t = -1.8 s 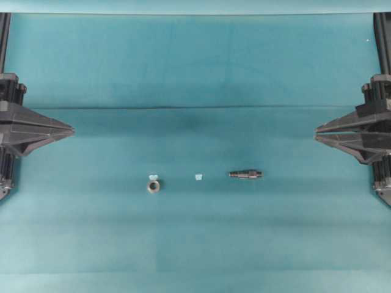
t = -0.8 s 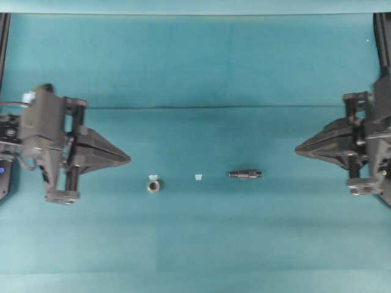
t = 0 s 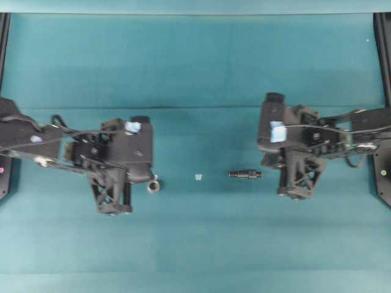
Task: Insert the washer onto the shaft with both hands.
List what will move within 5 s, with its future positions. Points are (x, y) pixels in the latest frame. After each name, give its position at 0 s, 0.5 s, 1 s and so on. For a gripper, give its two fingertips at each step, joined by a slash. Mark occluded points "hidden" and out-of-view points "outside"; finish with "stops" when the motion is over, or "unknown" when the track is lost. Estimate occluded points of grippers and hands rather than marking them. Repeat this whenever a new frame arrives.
robot's left gripper: (155, 177)/(155, 177) (156, 182)/(156, 182) (155, 180)/(155, 188) (154, 166)/(156, 205) (158, 169)/(159, 206) (158, 170)/(157, 207) (159, 166)/(159, 203) (160, 167)/(161, 203) stops
robot's right gripper: (266, 163)/(266, 163) (255, 165)/(255, 165) (250, 174)/(252, 158) (251, 189)/(250, 148) (251, 191)/(250, 151) (252, 192)/(250, 152) (254, 194)/(253, 154) stops

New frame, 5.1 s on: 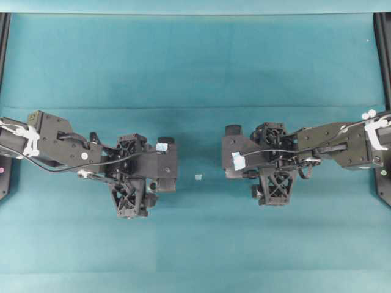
silver metal washer: (153, 186) (153, 186) (153, 185) (153, 185) (153, 185) hidden hidden (169, 182) (176, 181) (178, 180) (181, 179)
dark metal shaft: (246, 175) (245, 173) (245, 172) (245, 172) (245, 170) (242, 167) (239, 170) (234, 177) (229, 177) (227, 180) (223, 183)
robot's left gripper: (160, 171)/(160, 202) (160, 180)/(160, 194) (160, 181)/(160, 194) (160, 181)/(160, 195) (160, 181)/(160, 195) (162, 180)/(162, 194) (163, 178)/(162, 193) (175, 175)/(175, 190) (181, 172)/(181, 188) (183, 172)/(182, 188) (183, 169)/(183, 185)
robot's right gripper: (253, 190)/(252, 159) (253, 178)/(253, 169) (253, 173)/(253, 170) (253, 173)/(253, 170) (253, 173)/(253, 170) (251, 169)/(251, 165) (244, 172)/(244, 168) (240, 181)/(240, 178) (235, 180)/(235, 176) (234, 183)/(234, 179) (229, 186)/(229, 182)

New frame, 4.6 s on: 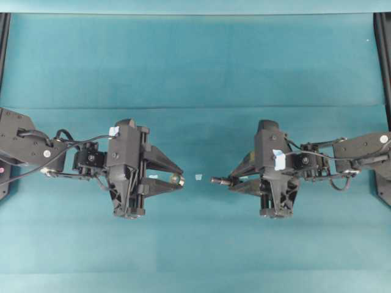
silver metal washer: (178, 179) (181, 179) (185, 178) (190, 179) (194, 180) (197, 182) (199, 182) (202, 183) (205, 184) (209, 184) (209, 184)
dark metal shaft: (227, 181) (222, 183) (217, 185) (215, 184) (213, 184) (211, 184) stops
robot's left gripper: (183, 172)/(182, 187) (185, 169)/(184, 185) (190, 170)/(189, 186) (194, 170)/(194, 186) (199, 172)/(199, 188) (201, 173)/(200, 189) (205, 174)/(205, 189) (207, 174)/(207, 190) (209, 176)/(209, 192) (212, 178)/(212, 193) (213, 178)/(213, 193)
robot's right gripper: (233, 185)/(233, 181) (229, 186)/(229, 183) (224, 189)/(224, 185) (221, 189)/(221, 185) (219, 188)/(219, 184) (218, 188)/(218, 184) (218, 188)/(218, 184) (217, 188)/(217, 184) stops

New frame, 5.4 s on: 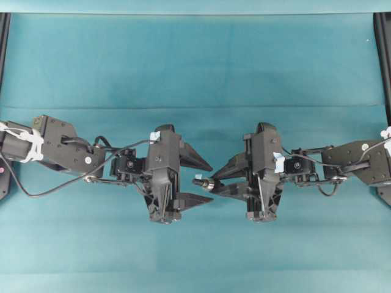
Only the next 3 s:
robot's left gripper: (213, 167)/(214, 204) (204, 167)/(204, 202) (183, 163)/(183, 199) (167, 162)/(166, 197) (163, 161)/(161, 197) (158, 161)/(157, 197) (158, 161)/(157, 197)

